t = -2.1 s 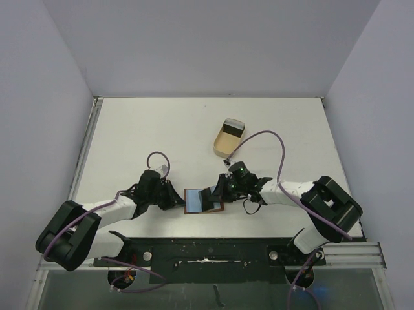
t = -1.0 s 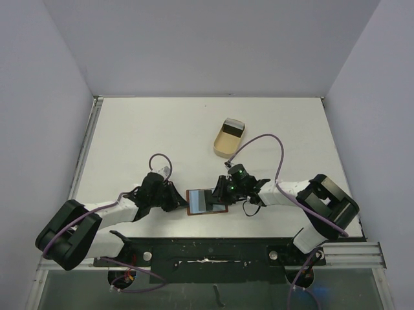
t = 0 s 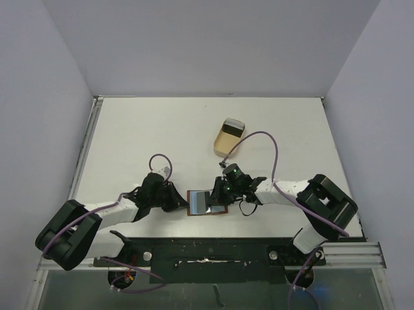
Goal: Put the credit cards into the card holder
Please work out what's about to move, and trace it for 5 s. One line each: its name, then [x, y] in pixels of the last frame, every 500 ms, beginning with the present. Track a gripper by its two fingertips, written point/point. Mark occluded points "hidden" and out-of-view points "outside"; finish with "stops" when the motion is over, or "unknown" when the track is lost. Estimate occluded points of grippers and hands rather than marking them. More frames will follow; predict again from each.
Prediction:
robot's right gripper: [208, 204]/[208, 204] [206, 203]/[212, 204] [201, 204]/[205, 204] [204, 202]/[210, 202] [210, 171]/[216, 170] [234, 135]/[242, 132] [234, 130]/[243, 124] [235, 132]/[243, 126] [238, 131]/[244, 126] [239, 127]/[243, 123] [240, 124]/[243, 122]

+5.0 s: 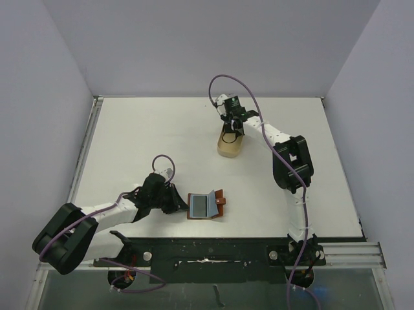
black credit card: [233, 129] hidden hidden hidden [233, 155] [215, 171] stops
robot's left gripper: [189, 208]/[189, 208] [189, 208]/[189, 208] [188, 208]/[189, 208] [185, 197]/[190, 196] [193, 186]/[199, 185] [190, 180]/[195, 179] [189, 171]/[194, 170] [186, 178]/[191, 177] [185, 186]/[190, 184] stops
robot's right gripper: [240, 124]/[242, 122] [240, 124]/[240, 124] [241, 124]/[241, 124] [242, 125]/[242, 125] [229, 141]/[229, 141] [226, 164]/[234, 162] [227, 139]/[240, 135] [234, 131]/[244, 124] [237, 126]/[245, 119] [239, 127]/[245, 121] [241, 125]/[244, 121]

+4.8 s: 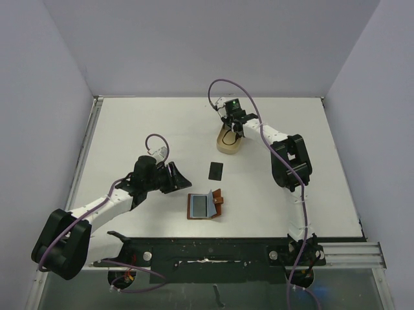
silver striped credit card: hidden hidden hidden hidden hidden [231, 168] [229, 169] [227, 171] [225, 174] stops
robot's left gripper: [185, 185]/[191, 184] [185, 186]/[190, 185] [185, 187]/[190, 185] [186, 187]/[189, 186] [191, 180]/[191, 180] [196, 172]/[196, 172] [200, 171]/[200, 171] [203, 169]/[203, 169] stops
robot's right gripper: [241, 125]/[244, 121] [241, 123]/[244, 121] [242, 121]/[243, 121] [241, 118]/[241, 118] [239, 144]/[239, 144] [234, 171]/[234, 171] [234, 180]/[234, 180] [227, 179]/[227, 179] stops

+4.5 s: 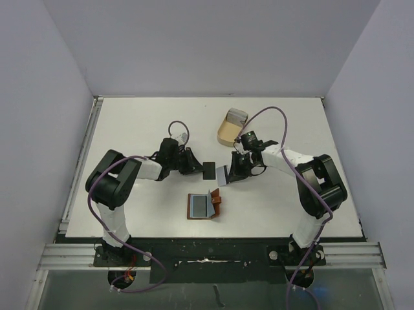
robot's left gripper: [203, 169]/[204, 169] [203, 169]/[205, 168] [203, 168]/[205, 167] [201, 165]/[204, 164] [203, 162]/[206, 161] [207, 163]/[210, 162] [210, 164]/[210, 164] [209, 158]/[209, 158] [209, 154]/[209, 153] [196, 162]/[200, 160] [196, 166]/[200, 164]
robot's right gripper: [228, 181]/[228, 181] [228, 180]/[228, 180] [226, 181]/[226, 181] [225, 184]/[225, 184] [227, 172]/[227, 172] [225, 174]/[225, 174] [221, 177]/[221, 177] [219, 172]/[222, 172] [222, 162]/[222, 162] [240, 161]/[240, 161] [236, 175]/[236, 175]

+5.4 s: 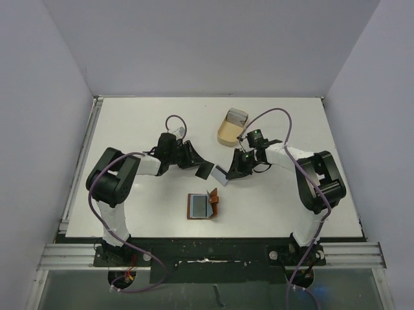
black credit card: [204, 170] [204, 170] [203, 171] [202, 171] [201, 172] [201, 172] [200, 173] [199, 173] stops
robot's right gripper: [227, 178]/[227, 178] [225, 180]/[225, 180] [220, 177]/[220, 177] [217, 180]/[217, 180] [219, 177]/[219, 177] [225, 177]/[225, 177] [227, 180]/[227, 180] [219, 181]/[219, 181] [231, 175]/[231, 175] [229, 175]/[229, 175] [224, 177]/[224, 177]

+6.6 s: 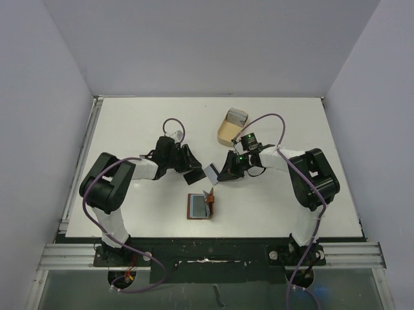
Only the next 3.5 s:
black credit card: [194, 176] [194, 176] [194, 177] [198, 178] [201, 180] [205, 179] [209, 178] [210, 178]
silver striped credit card: [212, 174] [212, 174] [212, 175] [213, 173] [215, 172] [220, 176] [226, 179] [225, 183]
robot's left gripper: [197, 167]/[201, 166] [184, 173]/[191, 171] [184, 176]/[191, 173] [187, 176]/[194, 173] [191, 178]/[198, 175] [198, 182]/[204, 179] [206, 186]/[212, 184] [193, 170]/[194, 170]
robot's right gripper: [218, 180]/[218, 180] [220, 180]/[220, 180] [217, 181]/[217, 181] [215, 183]/[215, 183] [217, 179]/[217, 179] [227, 172]/[227, 172] [232, 186]/[232, 186] [224, 193]/[224, 193]

